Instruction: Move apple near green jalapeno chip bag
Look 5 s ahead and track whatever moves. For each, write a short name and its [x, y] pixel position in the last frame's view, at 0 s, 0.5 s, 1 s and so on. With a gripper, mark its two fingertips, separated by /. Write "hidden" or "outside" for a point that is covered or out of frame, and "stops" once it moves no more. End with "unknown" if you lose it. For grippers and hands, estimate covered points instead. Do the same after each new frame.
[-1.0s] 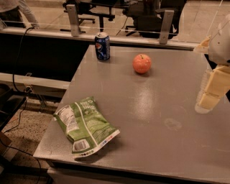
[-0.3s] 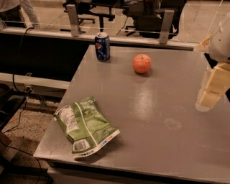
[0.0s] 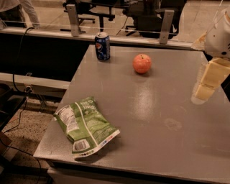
robot gripper: [197, 101]/[193, 46] [186, 90]/[187, 41] [174, 80]/[179, 38] [160, 73]/[169, 37] [149, 70]/[162, 39] [144, 71]/[158, 43] [141, 73]/[154, 47] [139, 72]/[148, 52] [138, 71]/[143, 57] [137, 71]/[141, 58] [137, 73]/[139, 58]

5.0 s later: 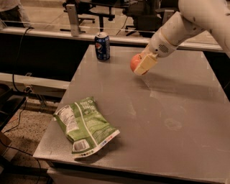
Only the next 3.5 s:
red apple: [140, 64] [133, 70] [127, 79] [122, 87] [119, 94] [117, 99] [116, 100] [116, 101]
robot gripper: [137, 73]/[139, 58] [131, 80]/[132, 63] [126, 90]/[125, 71] [122, 99]/[119, 78] [120, 106]/[116, 84] [119, 111]/[114, 88] [118, 113]/[113, 89] [118, 114]/[113, 89]

